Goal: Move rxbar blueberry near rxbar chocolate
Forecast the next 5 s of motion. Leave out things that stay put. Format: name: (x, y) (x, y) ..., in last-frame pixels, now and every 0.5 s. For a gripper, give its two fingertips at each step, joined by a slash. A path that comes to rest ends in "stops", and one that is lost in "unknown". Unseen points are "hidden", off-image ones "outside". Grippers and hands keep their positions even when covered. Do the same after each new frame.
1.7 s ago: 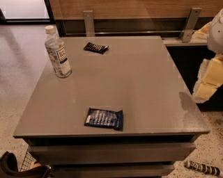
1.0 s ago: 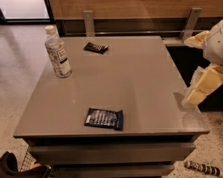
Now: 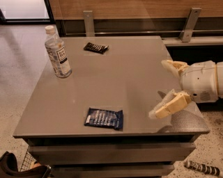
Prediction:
blue RXBAR blueberry bar: (104, 119) (104, 119) (104, 119) (104, 119) (104, 119) (104, 119) (104, 119) (104, 119) (104, 119) (103, 118) (103, 114)
robot gripper: (162, 62)/(151, 116) (156, 67)/(145, 120) (150, 72)/(138, 124) (142, 76)/(131, 128) (132, 79)/(122, 130) (126, 81)/(116, 131) (121, 83)/(110, 134) (118, 85)/(106, 137) (113, 91)/(103, 135) (106, 99)/(100, 128) (104, 101)/(99, 120)

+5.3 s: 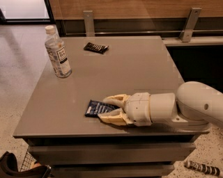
blue RXBAR blueberry bar: (104, 111) (103, 105) (103, 88) (109, 59) (115, 33) (120, 25) (123, 24) (123, 27) (123, 31) (123, 37) (118, 45)
robot gripper: (104, 100)/(99, 115) (103, 94)/(98, 109) (102, 76)/(98, 92) (109, 49)/(105, 61) (117, 25)/(112, 33) (122, 19)/(117, 27) (126, 17)/(121, 25) (126, 20)/(120, 27) (126, 25)/(120, 32) (126, 31)/(120, 37) (121, 40)/(115, 45)

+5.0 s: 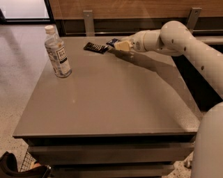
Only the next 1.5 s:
blue RXBAR blueberry bar: (118, 45) (113, 50) (113, 51) (114, 52)
robot gripper: (121, 40)/(115, 45) (115, 44)/(109, 49) (116, 43)/(107, 50) (117, 42)/(107, 50)

